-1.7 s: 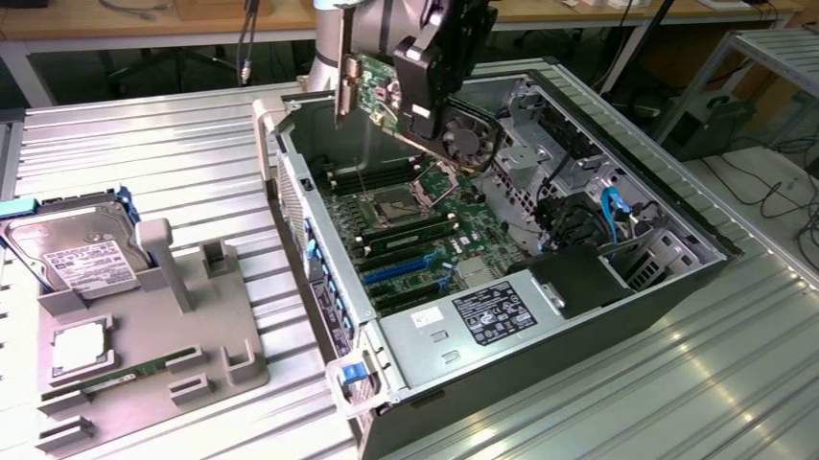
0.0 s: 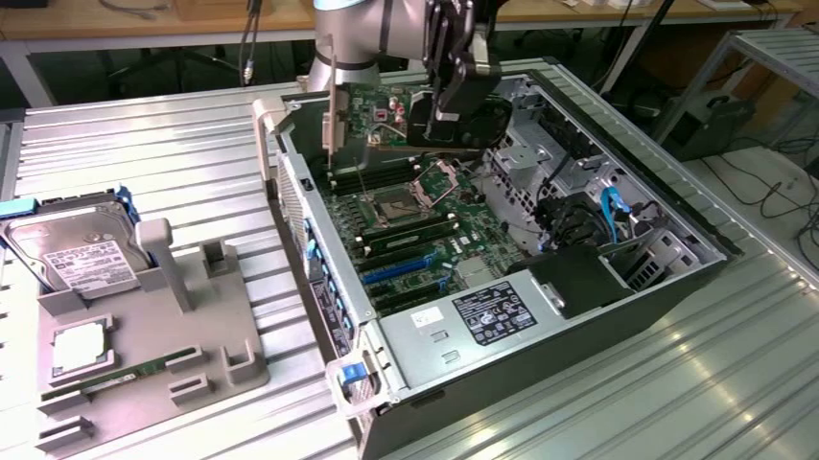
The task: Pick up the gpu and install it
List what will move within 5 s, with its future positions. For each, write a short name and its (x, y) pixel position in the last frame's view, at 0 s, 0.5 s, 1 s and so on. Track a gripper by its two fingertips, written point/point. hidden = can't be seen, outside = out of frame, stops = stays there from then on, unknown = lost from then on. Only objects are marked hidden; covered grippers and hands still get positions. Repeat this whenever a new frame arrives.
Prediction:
green graphics card with black fan: (417, 119) (420, 121) (423, 123) (426, 125) (430, 128) (432, 130) (433, 131) (434, 133) (433, 136) (432, 140) (431, 144)
gripper: (434, 125)/(438, 137) (434, 127)/(438, 139) (435, 129)/(441, 142) (439, 131)/(445, 143) (444, 132)/(451, 143) (446, 132)/(454, 144) (446, 133)/(454, 145) (447, 135)/(454, 146) (446, 138)/(454, 150) (445, 142)/(453, 153) (444, 146)/(452, 158)

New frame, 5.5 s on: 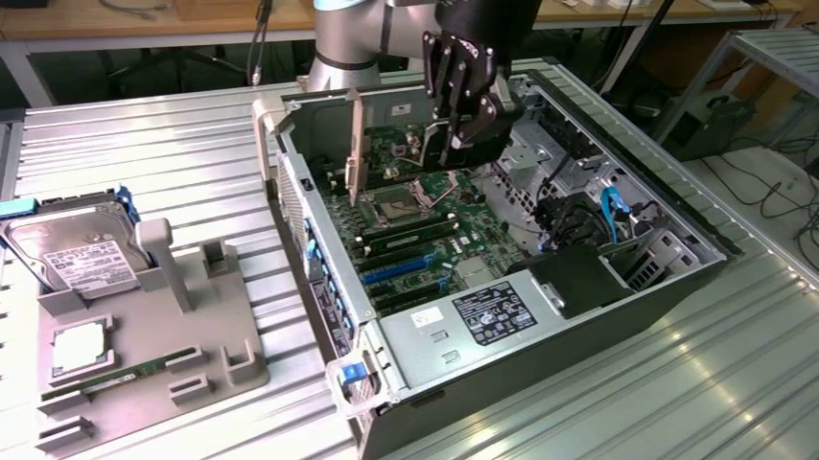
green graphics card with black fan: (430, 148) (430, 152) (429, 156) (427, 161) (426, 165) (426, 167) (426, 169) (425, 172) (424, 175) (422, 180) (420, 185)
gripper: (443, 150)/(451, 162) (442, 154)/(450, 166) (441, 159)/(449, 170) (440, 162)/(448, 173) (439, 165)/(448, 176) (439, 166)/(448, 177) (438, 168)/(447, 179) (438, 170)/(447, 181) (437, 172)/(446, 183) (435, 176)/(444, 186) (433, 183)/(442, 194)

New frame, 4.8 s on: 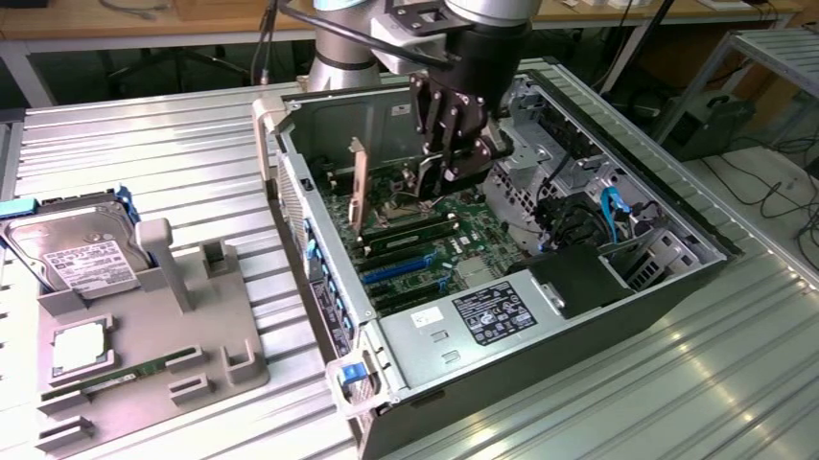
green graphics card with black fan: (421, 183) (419, 189) (418, 194) (418, 198) (417, 202) (417, 204) stops
gripper: (434, 180)/(443, 191) (432, 186)/(440, 197) (431, 191)/(439, 202) (430, 195)/(438, 206) (429, 199)/(437, 210) stops

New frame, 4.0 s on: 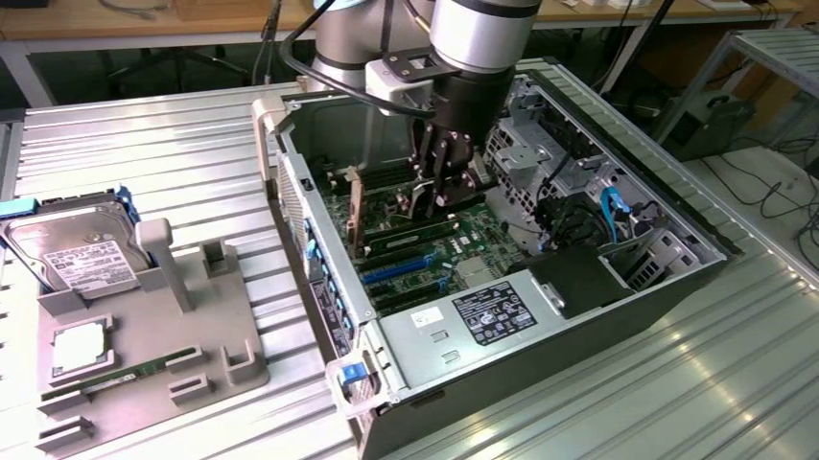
green graphics card with black fan: (417, 207) (416, 208) (415, 210) (414, 211) (413, 212) (412, 215) (411, 217) (410, 219) (409, 221) stops
gripper: (428, 203)/(436, 214) (428, 203)/(436, 214) (428, 203)/(436, 214) (427, 204)/(435, 215) (425, 209)/(432, 220) (423, 212)/(430, 223) (423, 212)/(430, 223) (422, 213)/(429, 224) (421, 216)/(428, 227) (420, 218)/(426, 229) (418, 223)/(425, 233)

